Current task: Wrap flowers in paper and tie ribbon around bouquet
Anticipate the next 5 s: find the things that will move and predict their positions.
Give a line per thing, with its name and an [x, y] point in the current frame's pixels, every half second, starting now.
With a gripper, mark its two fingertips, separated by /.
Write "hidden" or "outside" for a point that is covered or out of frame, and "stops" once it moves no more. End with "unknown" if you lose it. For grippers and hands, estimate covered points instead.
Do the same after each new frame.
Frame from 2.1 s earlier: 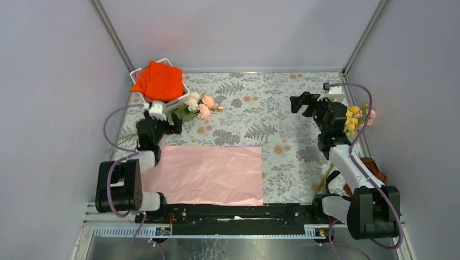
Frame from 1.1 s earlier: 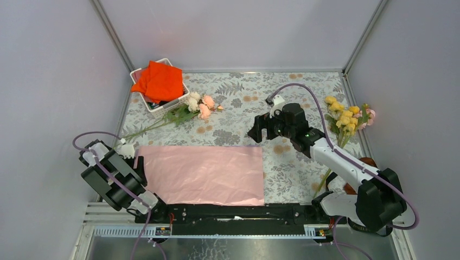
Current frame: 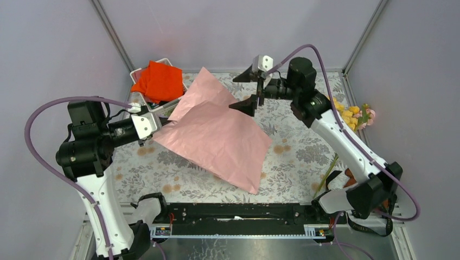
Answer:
pink and purple wrapping paper: [216, 132] [224, 130] [248, 94] [321, 70] [316, 99] [278, 121] [267, 131] [267, 133] [267, 134] [263, 138] [261, 139]
robot's left gripper: [171, 120]/[171, 120] [174, 115]/[174, 115] [149, 77]/[168, 94] [148, 79]/[168, 90] [164, 94]/[179, 102] [172, 117]/[187, 122] [187, 135]/[200, 126] [197, 144]/[208, 131] [205, 135]/[207, 133] [205, 131]/[205, 131] [197, 133]/[197, 133]
robot's right gripper: [229, 106]/[232, 81] [219, 105]/[218, 101] [258, 74]/[258, 74] [393, 39]/[393, 39] [271, 72]/[271, 72] [220, 131]/[220, 131] [217, 137]/[217, 137] [218, 140]/[218, 140] [218, 141]/[218, 141] [209, 152]/[226, 145] [289, 92]/[308, 94]

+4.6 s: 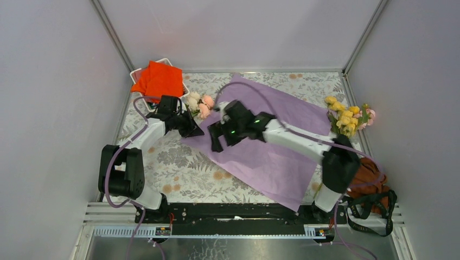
pink and purple wrapping paper: [262, 139] [260, 139] [260, 139] [260, 139] [257, 142] [255, 137] [270, 132] [282, 136] stops
robot's left gripper: [204, 132]/[204, 132] [190, 135]/[195, 134] [177, 145]/[192, 143] [185, 135]/[199, 136] [207, 133]/[208, 133] [204, 113]/[204, 113] [215, 92]/[223, 97] [149, 83]/[166, 96] [142, 120]/[151, 126] [147, 118]/[152, 121] [148, 123]/[153, 126]
robot's right gripper: [214, 148]/[229, 139] [289, 92]/[307, 92] [286, 94]/[301, 92] [270, 87]/[281, 89] [256, 90]/[262, 92] [262, 96]/[262, 96] [304, 80]/[304, 80] [313, 70]/[321, 75] [275, 76]/[283, 78] [269, 86]/[278, 87] [265, 88]/[274, 89]

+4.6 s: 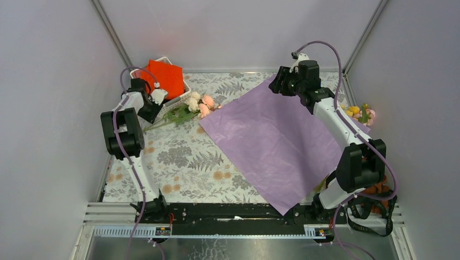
cream white flower stem: [164, 120] [171, 124] [176, 126] [176, 126] [175, 125] [168, 79] [188, 79] [261, 71] [270, 92] [275, 111] [275, 111]
peach flower stem: [181, 116] [185, 120] [187, 123] [187, 123] [187, 123] [187, 123] [187, 123] [187, 123] [183, 121] [179, 116] [180, 100]
robot's left gripper: [146, 119]/[152, 122] [151, 128]/[156, 131] [156, 131]/[165, 137] [169, 129]/[174, 132] [170, 130]/[170, 130] [166, 88]/[166, 88] [187, 90]/[187, 90] [163, 110]/[179, 117] [164, 131]/[177, 141] [174, 127]/[174, 127] [176, 100]/[176, 100]
robot's right gripper: [269, 86]/[279, 87] [264, 88]/[274, 89] [262, 94]/[272, 94] [262, 96]/[272, 95] [261, 98]/[271, 98] [213, 108]/[226, 101] [167, 113]/[169, 113] [249, 103]/[249, 103] [271, 128]/[286, 127] [273, 110]/[291, 110] [216, 120]/[231, 114]

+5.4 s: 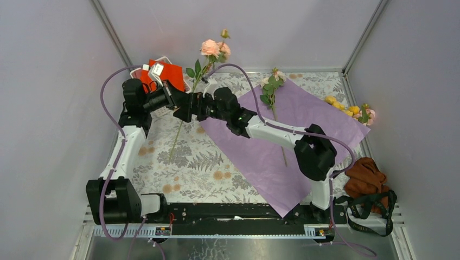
pink and purple wrapping paper: [283, 138] [283, 138] [283, 138] [285, 138] [276, 140] [253, 145] [248, 145] stops
cream white flower stem: [275, 111] [275, 111] [275, 111] [276, 112] [268, 114] [251, 115] [245, 115] stops
peach flower stem: [199, 83] [256, 86] [292, 92] [293, 99] [278, 103] [258, 113] [256, 116] stops
pink flower stem: [351, 141] [351, 141] [351, 141] [351, 141] [351, 141] [351, 141] [351, 141] [351, 141] [351, 141] [350, 139] [353, 98]
yellow flower stem: [340, 135] [340, 135] [340, 135] [340, 135] [340, 135] [340, 135] [340, 135] [340, 135] [340, 135] [341, 134] [341, 103]
robot's left gripper: [195, 95]/[195, 95] [188, 103]/[200, 102] [205, 111]/[217, 112] [214, 109]/[224, 112] [215, 116]/[215, 116] [184, 115]/[184, 115] [184, 115]/[184, 115] [165, 92]/[182, 101] [162, 118]/[179, 129] [164, 119]/[181, 131] [166, 120]/[183, 132]
robot's right gripper: [174, 114]/[187, 110] [235, 110]/[235, 110] [293, 117]/[293, 117] [292, 123]/[292, 123] [281, 126]/[281, 126] [255, 132]/[255, 132] [250, 129]/[253, 129] [325, 109]/[338, 117] [344, 139]/[352, 150] [342, 141]/[342, 141] [369, 98]/[369, 98]

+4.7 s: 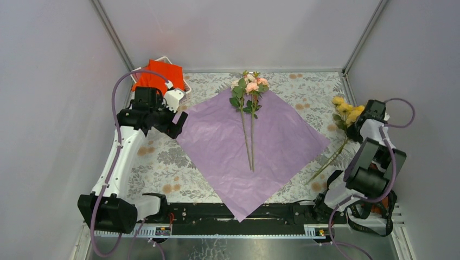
pink flower stem: [350, 138] [356, 65] [347, 82] [328, 96] [316, 102] [316, 103] [313, 120] [287, 107] [222, 73] [234, 107] [232, 110]
yellow flower stem: [342, 133] [341, 78] [342, 97] [317, 109] [302, 117] [298, 119] [296, 124] [300, 125] [302, 126] [303, 126] [307, 122]
robot's left gripper: [165, 119]/[181, 131] [167, 122]/[183, 134] [166, 122]/[183, 134] [215, 105]/[226, 118] [284, 125]/[292, 134] [292, 132]/[296, 137] [293, 143]/[293, 143] [291, 123]/[291, 123] [232, 97]/[232, 97] [240, 130]/[240, 130] [229, 127]/[243, 123]
robot's right gripper: [351, 137]/[351, 137] [342, 74]/[342, 74] [337, 89]/[337, 89] [318, 103]/[318, 103] [308, 105]/[308, 105] [305, 105]/[305, 105] [298, 115]/[308, 123] [300, 129]/[310, 137] [305, 121]/[317, 128] [302, 135]/[311, 140] [309, 132]/[309, 132]

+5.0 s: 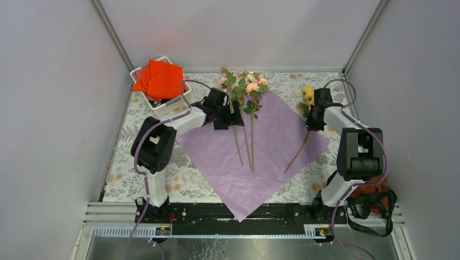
pink and purple wrapping paper: [247, 146] [247, 146] [247, 146] [247, 146] [247, 146] [247, 146] [247, 142] [247, 140] [246, 139] stops
yellow flower stem: [308, 122] [253, 86] [229, 111] [229, 113] stops
robot's left gripper: [227, 127]/[242, 123] [192, 104]/[210, 106] [183, 130]/[198, 138] [189, 135]/[199, 149] [189, 142]/[199, 155] [189, 144]/[200, 156] [201, 153]/[206, 168] [218, 169]/[218, 188] [226, 173]/[226, 173] [223, 159]/[223, 159] [221, 153]/[221, 153]
robot's right gripper: [309, 129]/[309, 129] [251, 94]/[251, 94] [234, 119]/[241, 118] [232, 152]/[239, 138] [253, 222]/[243, 206] [240, 209]/[238, 205] [236, 186]/[236, 186] [232, 173]/[232, 173] [233, 174]/[232, 170] [241, 179]/[247, 166] [248, 166]/[251, 163]

